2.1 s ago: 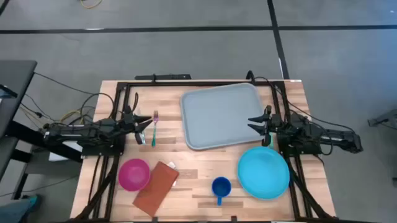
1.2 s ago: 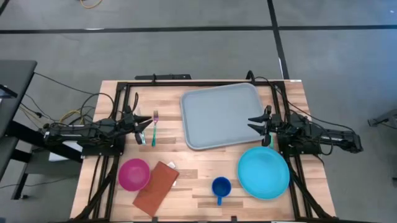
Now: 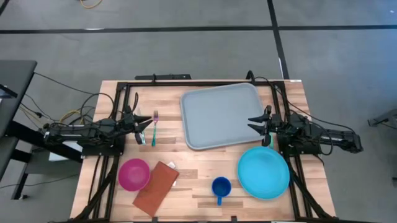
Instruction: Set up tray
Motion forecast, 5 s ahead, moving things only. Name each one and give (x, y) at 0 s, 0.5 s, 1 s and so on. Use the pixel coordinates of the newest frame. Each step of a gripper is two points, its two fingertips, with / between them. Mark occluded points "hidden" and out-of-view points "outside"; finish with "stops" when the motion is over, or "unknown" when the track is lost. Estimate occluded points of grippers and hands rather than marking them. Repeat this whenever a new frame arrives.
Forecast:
robot's left gripper: (152, 118)/(153, 120) (152, 118)/(153, 120) (152, 118)/(153, 120) (152, 118)/(153, 120) (152, 117)/(153, 120) (151, 115)/(152, 118) (151, 115)/(152, 118) (151, 115)/(152, 118) (150, 112)/(151, 114) (135, 99)/(137, 100) (143, 106)/(145, 107)
robot's right gripper: (248, 124)/(248, 120) (248, 124)/(248, 120) (248, 124)/(248, 120) (248, 124)/(248, 120) (248, 124)/(248, 120) (248, 124)/(248, 120) (248, 124)/(248, 120) (248, 124)/(248, 120) (248, 124)/(248, 120) (248, 123)/(248, 118) (251, 117)/(251, 113)

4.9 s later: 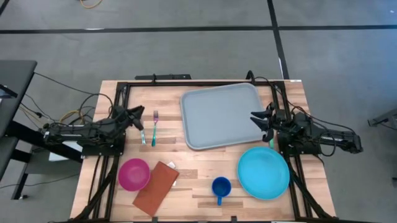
blue mug: (221, 188) (221, 188) (221, 188) (222, 188) (223, 187) (224, 186) (225, 183) (232, 159) (242, 121) hidden (245, 96)
robot's left gripper: (143, 106)/(145, 107) (142, 103)/(143, 105) (151, 97)/(155, 103) (154, 100)/(158, 107) (154, 102)/(158, 108) stops
robot's right gripper: (251, 117)/(251, 113) (260, 111)/(260, 106) (236, 135)/(234, 126) (239, 186)/(231, 174) (231, 204)/(224, 193) (232, 199)/(226, 189) (227, 197)/(224, 190) (224, 183)/(224, 183) (240, 127)/(240, 126) (246, 97)/(246, 97) (242, 100)/(242, 100)

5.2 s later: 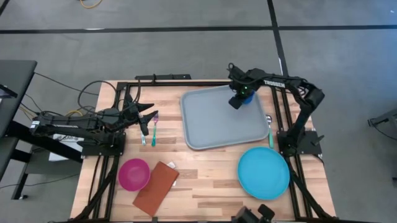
robot's left gripper: (154, 104)/(158, 110) (154, 104)/(158, 110) (154, 104)/(158, 110) (155, 104)/(158, 110) (165, 117)/(167, 123) (171, 118)/(172, 125) (170, 118)/(172, 125) (175, 120)/(177, 127) (179, 121)/(180, 128) stops
robot's right gripper: (239, 100)/(239, 99) (240, 95)/(242, 93) (244, 96)/(246, 93) (241, 92)/(244, 89) (242, 106)/(244, 101) (241, 125)/(242, 120) (256, 144)/(258, 140) (264, 148)/(266, 143) (267, 150)/(268, 145) (265, 150)/(267, 146) (263, 151)/(265, 148)

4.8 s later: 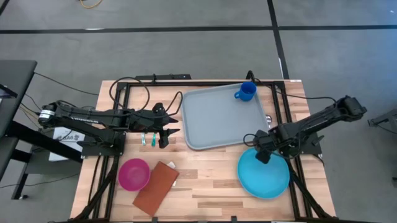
light blue plate: (264, 172) (248, 162) (233, 151) (221, 141) (221, 129) (220, 122) (216, 123) (212, 123) stops
robot's left gripper: (179, 121)/(180, 128) (179, 121)/(180, 128) (179, 121)/(180, 128) (179, 121)/(180, 128) (179, 121)/(180, 128) (179, 121)/(180, 128) (178, 121)/(179, 129) (176, 123)/(178, 130) (160, 137)/(162, 143) (151, 164)/(154, 168) (147, 176)/(149, 179)
robot's right gripper: (262, 151)/(264, 148) (259, 154)/(259, 154) (243, 148)/(243, 148) (240, 130)/(241, 130) (242, 122)/(242, 122) (240, 123)/(241, 123) (234, 124)/(237, 124) (228, 120)/(231, 118) (229, 122)/(232, 118) (224, 129)/(227, 125) (217, 124)/(220, 119)

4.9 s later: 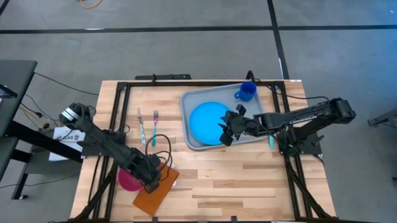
pink bowl: (134, 175) (134, 175) (134, 175) (139, 170) (165, 148) (192, 126) (208, 114) (210, 119) stops
robot's left gripper: (147, 178)/(149, 181) (152, 177)/(155, 182) (148, 178)/(152, 183) (147, 181)/(148, 183) (152, 166)/(152, 166) (191, 138)/(191, 138) (207, 129)/(207, 129) (209, 132)/(209, 133) (212, 127)/(211, 132) (198, 123)/(198, 128) (172, 115)/(173, 117)
robot's right gripper: (218, 124)/(220, 119) (214, 119)/(217, 114) (214, 117)/(217, 112) (214, 117)/(217, 112) (214, 122)/(216, 117) (228, 130)/(230, 125) (242, 129)/(245, 125) (242, 133)/(245, 129) stops

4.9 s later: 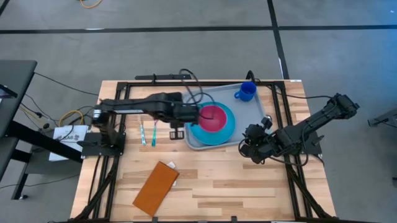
light blue plate: (212, 123) (212, 123) (213, 123) (215, 123) (217, 123) (218, 123) (235, 118) (241, 116) stops
pink bowl: (212, 118) (212, 118) (213, 118) (214, 118) (215, 118) (216, 118) (226, 117) (232, 114) (235, 113) stops
robot's left gripper: (180, 115)/(180, 119) (182, 124)/(182, 124) (189, 123)/(189, 123) (194, 123)/(194, 123) (190, 125)/(190, 125) (198, 128)/(198, 128) (219, 128)/(219, 128) (218, 119)/(218, 119) (221, 115)/(221, 115) (224, 114)/(224, 114) (218, 110)/(218, 110)

